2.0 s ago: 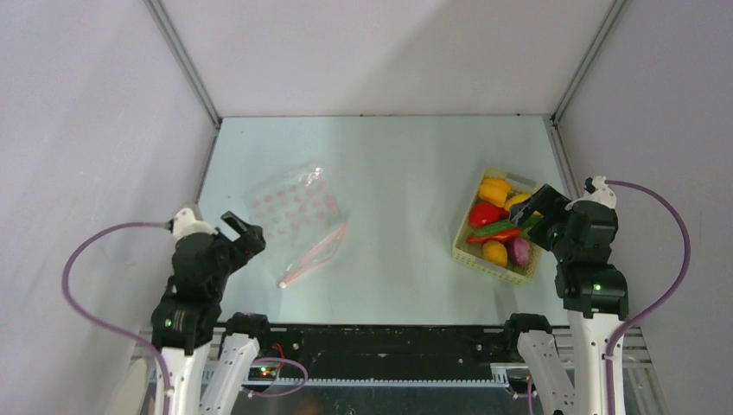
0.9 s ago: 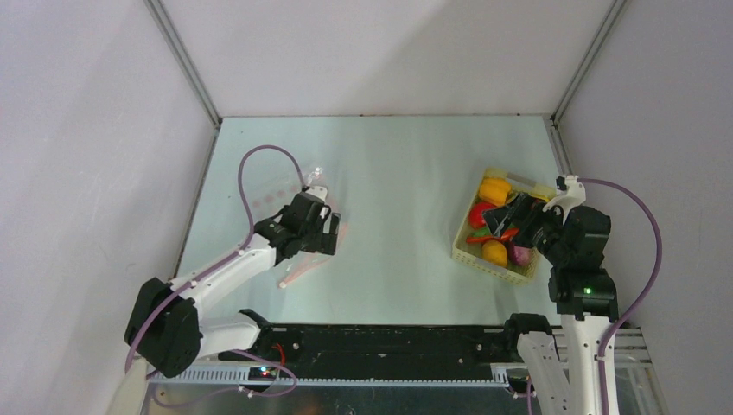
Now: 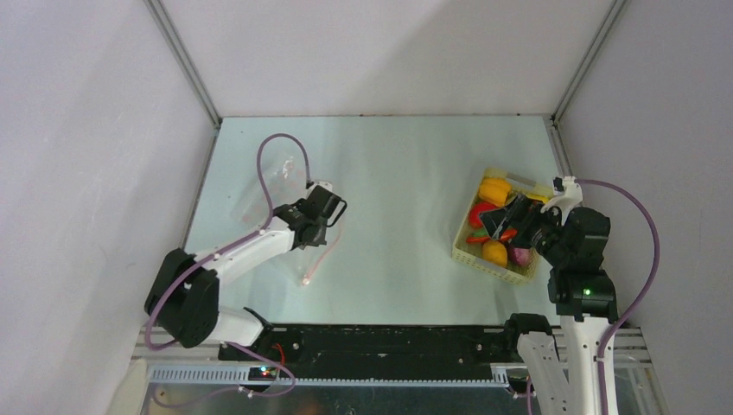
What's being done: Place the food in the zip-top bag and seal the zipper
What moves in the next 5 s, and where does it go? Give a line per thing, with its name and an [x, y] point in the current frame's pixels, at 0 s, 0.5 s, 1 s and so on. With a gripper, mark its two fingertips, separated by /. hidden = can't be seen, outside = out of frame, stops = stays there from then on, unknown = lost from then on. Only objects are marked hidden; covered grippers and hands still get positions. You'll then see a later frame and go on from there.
clear zip-top bag: [291, 218] [328, 213] [347, 222] [346, 228] [337, 236] [344, 234] [337, 232] [339, 221] [341, 219] stops
green cucumber: [505, 226] hidden [505, 226] [505, 226] [505, 226] [505, 226] [505, 226] [505, 226] [505, 226] [505, 226] [517, 217]
left gripper: [326, 225]/[324, 230] [340, 228]/[338, 233] [365, 237]/[363, 242] [346, 238]/[343, 243] [331, 238]/[329, 243] [343, 238]/[341, 243] [346, 237]/[343, 242] [350, 227]/[348, 232] [355, 225]/[353, 229] [360, 222]/[357, 227] [362, 224]/[359, 229]
right gripper: [480, 217]/[496, 238] [439, 235]/[464, 253] [378, 235]/[389, 253] [391, 227]/[396, 241] [386, 229]/[393, 241] [400, 224]/[406, 236] [395, 228]/[408, 247] [468, 195]/[472, 215] [500, 221]/[508, 240] [499, 220]/[506, 235] [504, 218]/[511, 231]

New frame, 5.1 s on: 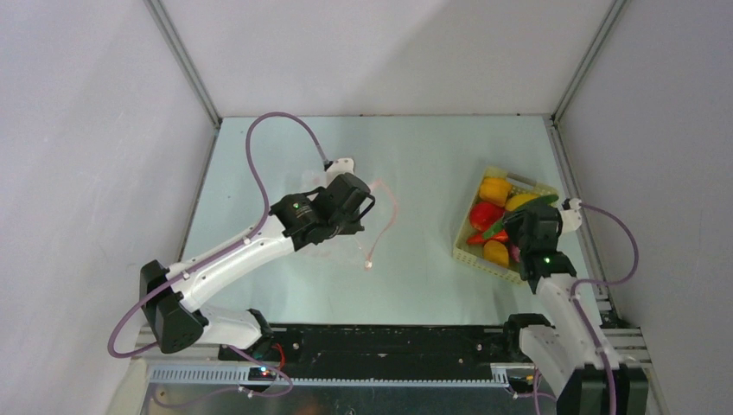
clear zip-top bag: [346, 220] [349, 227] [349, 228] [349, 227] [350, 228] [351, 226] [348, 225] [343, 229] [340, 235] stops
green cucumber: [520, 216] [461, 206] [425, 193] [396, 187] [376, 196] [335, 239] [323, 250] [319, 253] [314, 258] stops
right gripper: [505, 218]/[512, 230] [449, 215]/[462, 237] [412, 206]/[423, 232] [387, 202]/[389, 227] [380, 209]/[366, 228] [377, 211]/[362, 227] [412, 199]/[394, 207] [457, 203]/[451, 211] [484, 217]/[498, 234] [484, 210]/[497, 229] [482, 206]/[495, 227]

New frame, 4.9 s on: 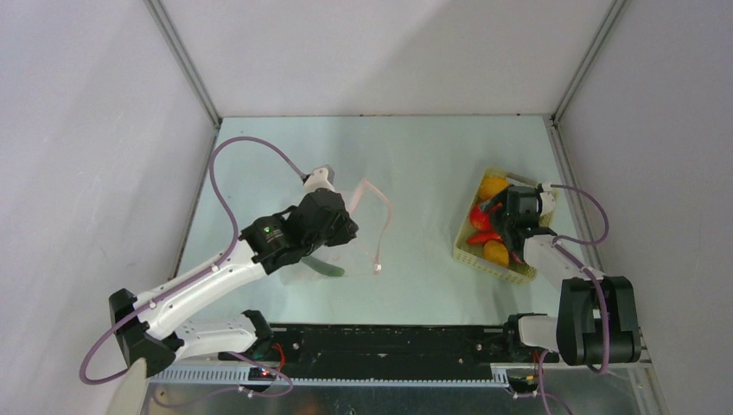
green cucumber: [312, 259] [312, 260] [314, 261] [315, 261] [321, 260] [324, 263] [328, 266] [329, 267] stops
red tomato: [484, 216] [486, 213] [505, 203] [412, 206] [385, 212] [384, 217] [320, 242] stops
left gripper: [357, 227]/[355, 232] [359, 229]/[356, 234] [361, 229]/[358, 234] [363, 229]/[361, 234] [368, 227]/[365, 232] stops
right gripper: [482, 206]/[495, 227] [483, 204]/[496, 225] [501, 196]/[512, 219] [410, 203]/[429, 226] [380, 211]/[396, 232] [379, 213]/[390, 234] [385, 210]/[399, 232] [460, 206]/[479, 218] [473, 226]/[491, 226] [478, 222]/[495, 225] [481, 219]/[496, 225]

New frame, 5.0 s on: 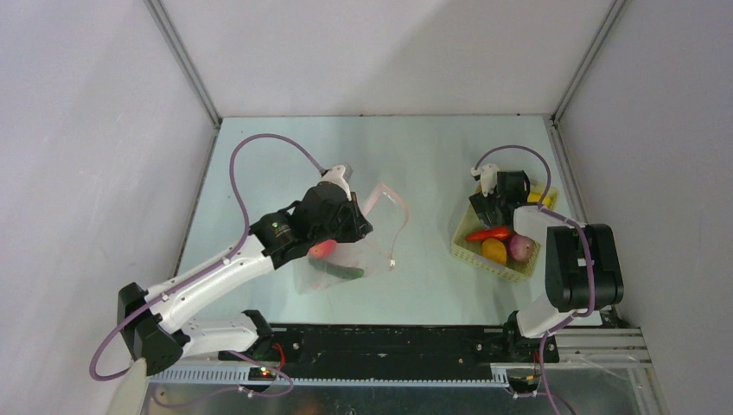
red chili pepper: hidden hidden hidden hidden [496, 172] [404, 200] [380, 218] [360, 247] [356, 256] stops
right gripper: [481, 219]/[496, 225] [483, 211]/[497, 222] [484, 202]/[499, 220] [486, 193]/[499, 215] [486, 174]/[495, 201] [410, 193]/[400, 205] [384, 205]/[376, 217] [403, 195]/[380, 213] [439, 195]/[435, 216] [499, 218]/[508, 239] [501, 234]/[524, 244]

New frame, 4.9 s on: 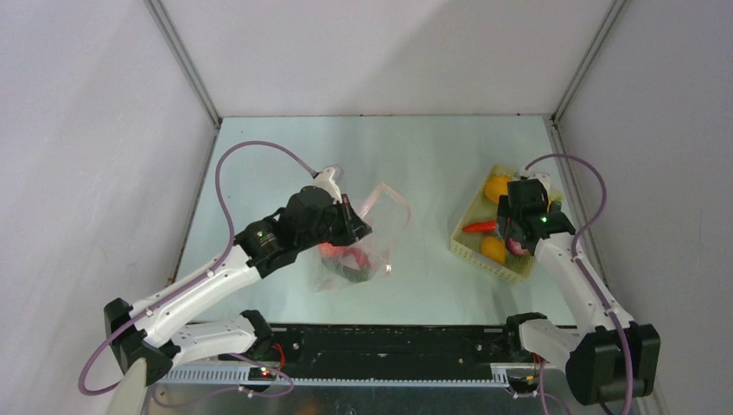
purple onion: [519, 243] [519, 243] [519, 243] [527, 221] [476, 218] [409, 218] [381, 214] [365, 235] [347, 244] stops
right gripper: [502, 234]/[523, 245] [500, 237]/[526, 239] [504, 238]/[530, 238] [515, 221]/[537, 229] [473, 215]/[481, 228] [417, 210]/[408, 230] [393, 206]/[381, 225] [373, 219]/[393, 241] [391, 216]/[413, 242] [437, 225]/[458, 245] [483, 234]/[503, 248]

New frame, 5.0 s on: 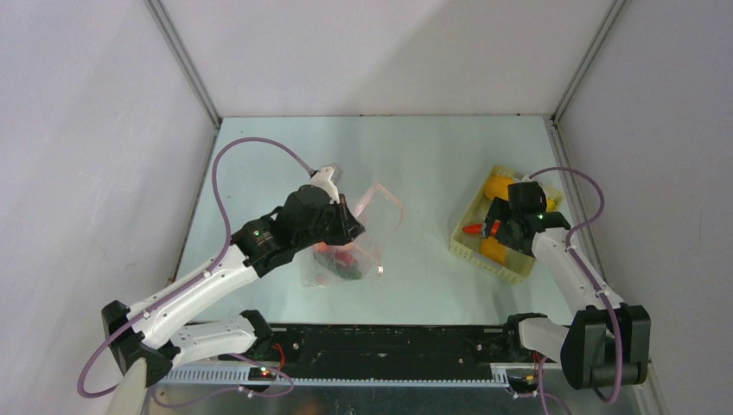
round orange fruit: [493, 249] [494, 249] [494, 249] [495, 246] [504, 232] [444, 223] [391, 215] [384, 208] [360, 246] stops
right gripper: [483, 234]/[504, 248] [480, 244]/[506, 257] [480, 246]/[506, 259] [481, 242]/[507, 255] [486, 226]/[509, 242] [455, 217]/[435, 239] [407, 211]/[380, 230] [399, 206]/[373, 224] [373, 222]/[387, 245] [390, 216]/[405, 241] [454, 199]/[457, 218]

